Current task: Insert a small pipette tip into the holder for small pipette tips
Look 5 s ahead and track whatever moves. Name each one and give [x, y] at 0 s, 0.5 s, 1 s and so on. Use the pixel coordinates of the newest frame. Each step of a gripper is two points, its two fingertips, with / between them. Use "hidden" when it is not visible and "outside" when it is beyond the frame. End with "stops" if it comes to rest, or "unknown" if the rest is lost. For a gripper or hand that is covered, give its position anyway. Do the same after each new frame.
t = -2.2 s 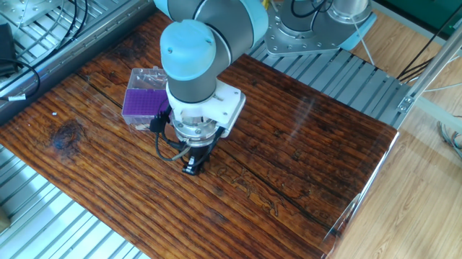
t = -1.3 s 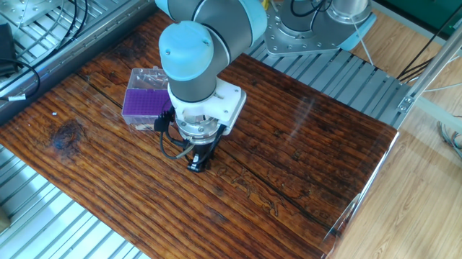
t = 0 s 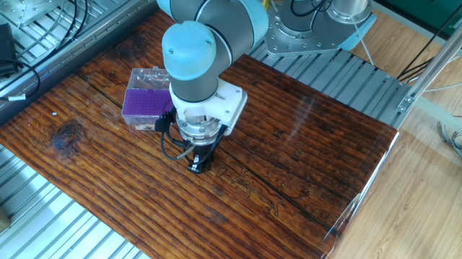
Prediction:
small clear pipette tip: hidden hidden hidden hidden hidden hidden [207, 155] [201, 143] [200, 135] [193, 125] [184, 114]
gripper: [212, 160]/[207, 169] [211, 159]/[207, 168] [210, 159]/[206, 168] [211, 159]/[207, 168] [210, 162]/[209, 163] [211, 162]/[210, 163] [207, 154]/[207, 154] [200, 139]/[199, 140] [199, 131]/[199, 131] [202, 131]/[202, 131] [187, 112]/[187, 112]

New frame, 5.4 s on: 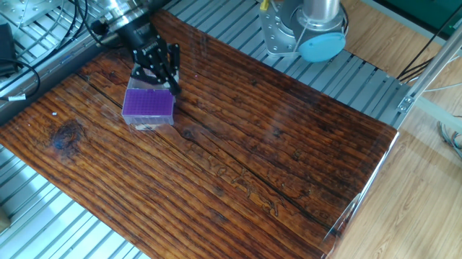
small clear pipette tip: [176, 97] [173, 92] [167, 89] [160, 88] [160, 91] [162, 95] [162, 99] [161, 101] [159, 102] [154, 104] [149, 105]
gripper: [179, 92]/[179, 92] [176, 85]/[176, 86] [172, 87]/[171, 87] [164, 83]/[164, 83] [162, 82]/[162, 82] [166, 90]/[165, 90] [167, 93]/[166, 93] [164, 96]/[164, 96] [164, 97]/[163, 97] [155, 101]/[155, 102] [151, 99]/[150, 99]

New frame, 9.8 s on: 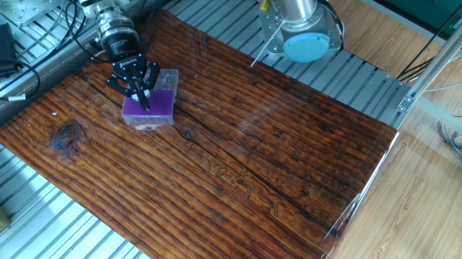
gripper: [146, 104]/[145, 104] [148, 107]/[148, 107] [149, 109]/[149, 109] [150, 110]/[150, 110] [152, 110]/[151, 110] [149, 112]/[148, 112] [144, 115]/[144, 115] [145, 112]/[144, 112] [144, 108]/[143, 108] [143, 110]/[142, 110] [138, 111]/[137, 111]

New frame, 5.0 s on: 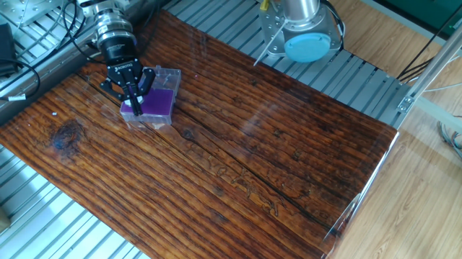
small clear pipette tip: [140, 115] [140, 115] [141, 110] [142, 101] [145, 97] [147, 99] [149, 104] [152, 106] stops
gripper: [138, 111]/[137, 111] [138, 111]/[137, 111] [138, 109]/[138, 109] [140, 98]/[139, 98] [143, 92]/[143, 92] [145, 93]/[145, 93] [148, 98]/[148, 99] [150, 100]/[149, 100] stops

